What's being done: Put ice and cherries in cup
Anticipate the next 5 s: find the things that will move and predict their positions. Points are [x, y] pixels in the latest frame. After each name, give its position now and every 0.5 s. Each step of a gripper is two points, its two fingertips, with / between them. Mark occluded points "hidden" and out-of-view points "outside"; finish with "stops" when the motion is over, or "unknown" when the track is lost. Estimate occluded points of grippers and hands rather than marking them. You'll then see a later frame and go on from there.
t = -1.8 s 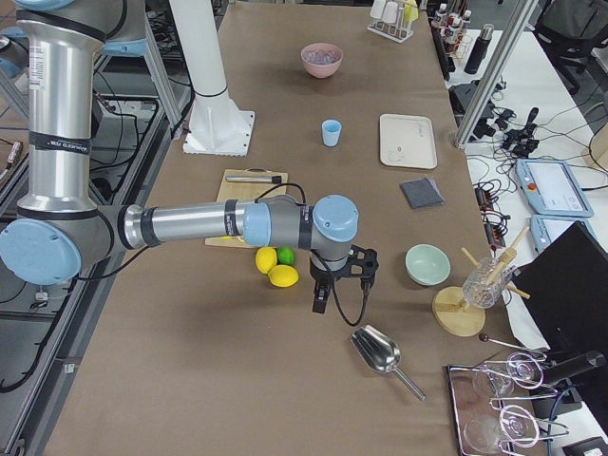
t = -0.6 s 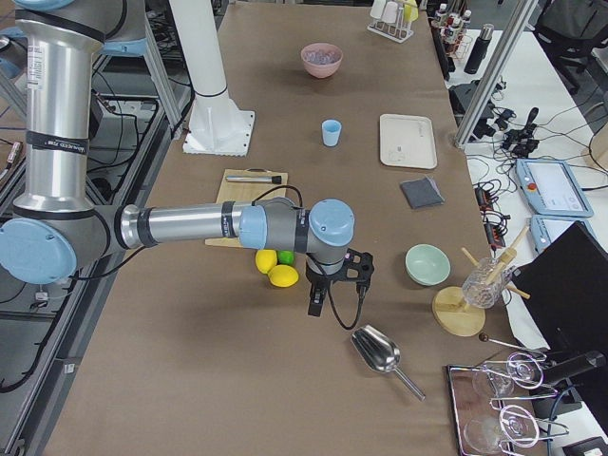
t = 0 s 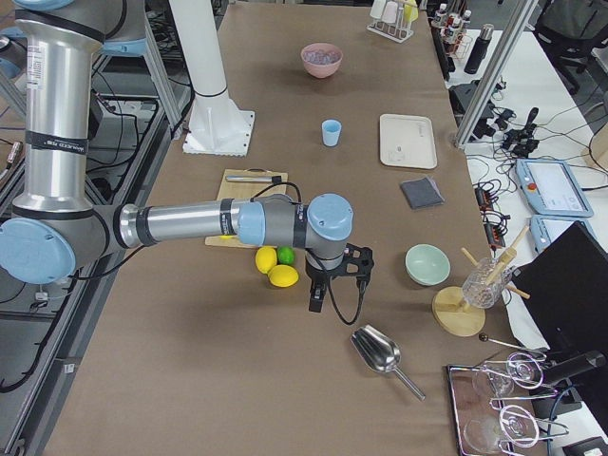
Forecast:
robot's left gripper: outside outside outside outside outside outside outside outside outside outside/[349, 7] [354, 12]/[349, 21]

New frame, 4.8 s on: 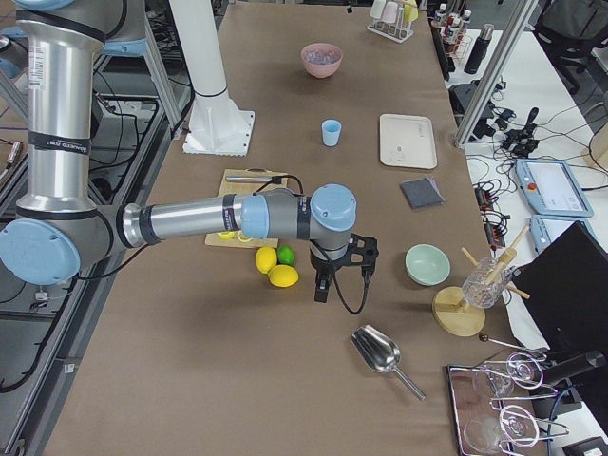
robot's left gripper: [354, 7]/[349, 15] [350, 24]/[345, 32] [340, 37]/[336, 45] [335, 46]/[330, 54] [332, 49]/[327, 58] [331, 51]/[327, 60] [331, 53]/[327, 62] [332, 55]/[327, 63] stops

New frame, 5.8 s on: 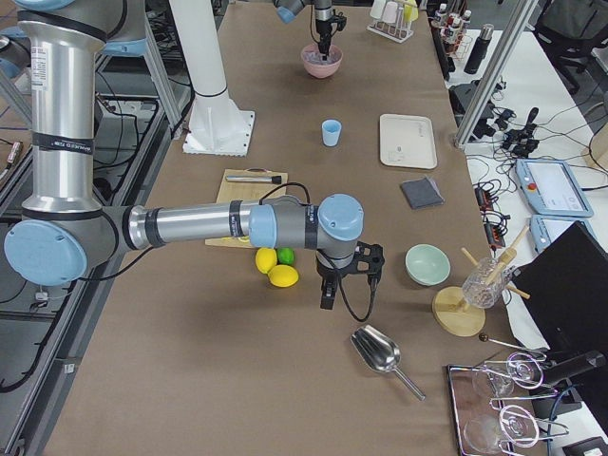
clear ice cube: [325, 59] [326, 53] [326, 48] [327, 42] [341, 48] [340, 70] [337, 95] [335, 110] hidden hidden hidden
robot's left gripper: [326, 59]/[324, 64] [326, 60]/[324, 62] [325, 55]/[323, 58] [326, 45]/[325, 47] [340, 49]/[339, 50] [343, 71]/[342, 72] [336, 102]/[334, 103] [337, 114]/[336, 116] [337, 119]/[335, 120] [334, 114]/[328, 120] [340, 84]/[335, 92]
robot's right gripper: [332, 271]/[327, 303] [331, 271]/[327, 304] [331, 271]/[327, 303] [332, 266]/[328, 298] [333, 262]/[330, 294] [333, 261]/[330, 293] [335, 259]/[333, 291] [339, 255]/[337, 287] stops

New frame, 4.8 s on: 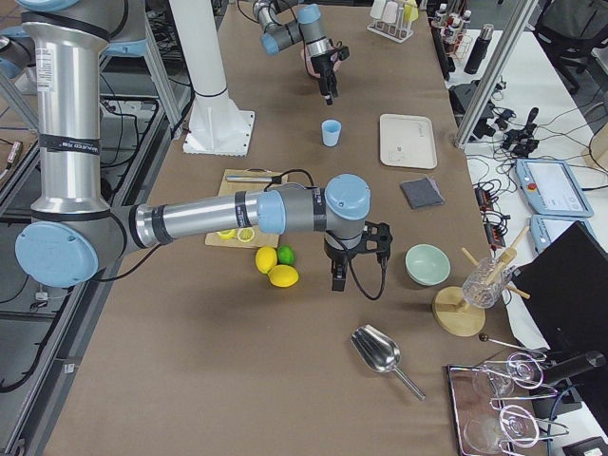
robot's left gripper: [336, 98]/[331, 105] [346, 63]/[341, 72] [346, 49]/[341, 58] [331, 40]/[325, 50] [320, 36]/[315, 46] [315, 46]/[310, 56] [314, 49]/[310, 59] stops

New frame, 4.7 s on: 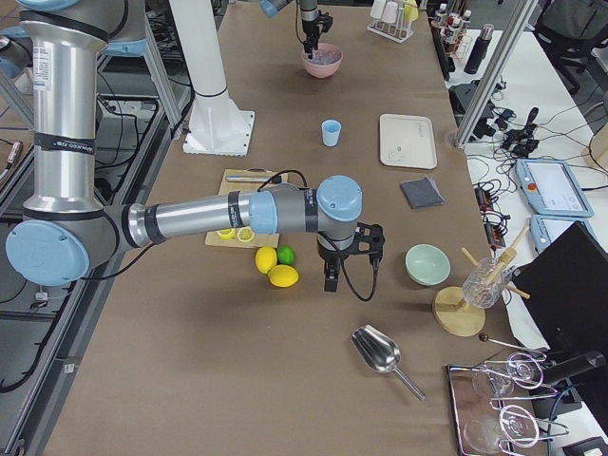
clear ice cube: [312, 58] [312, 58] [312, 58] [312, 58] [312, 56] [312, 55] [317, 48] [325, 51] [332, 73] [336, 93] [334, 110]
robot's left gripper: [315, 53]/[310, 61] [315, 54]/[310, 62] [315, 55]/[311, 62] [315, 56]/[311, 62] [314, 56]/[311, 61] [314, 56]/[312, 58] [316, 51]/[315, 54] [329, 45]/[328, 47] [343, 65]/[342, 66] [334, 99]/[332, 100] [332, 114]/[331, 116]

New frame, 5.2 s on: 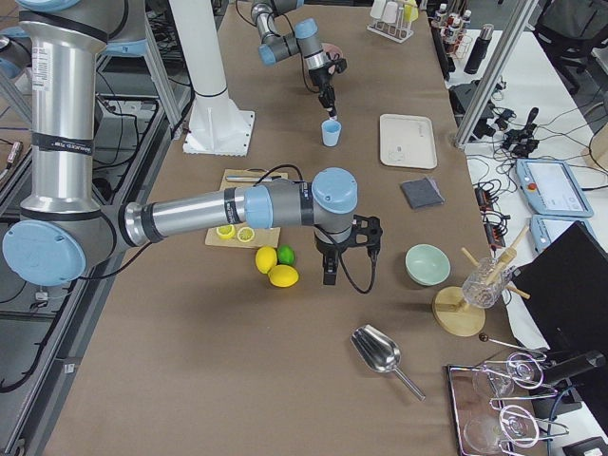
robot's left gripper: [334, 116]/[333, 118] [336, 121]/[335, 123] [337, 114]/[332, 121] [340, 81]/[334, 90] [340, 45]/[335, 54] [330, 31]/[328, 41] [330, 48]/[327, 59] [331, 54]/[326, 65] [329, 49]/[323, 59] stops

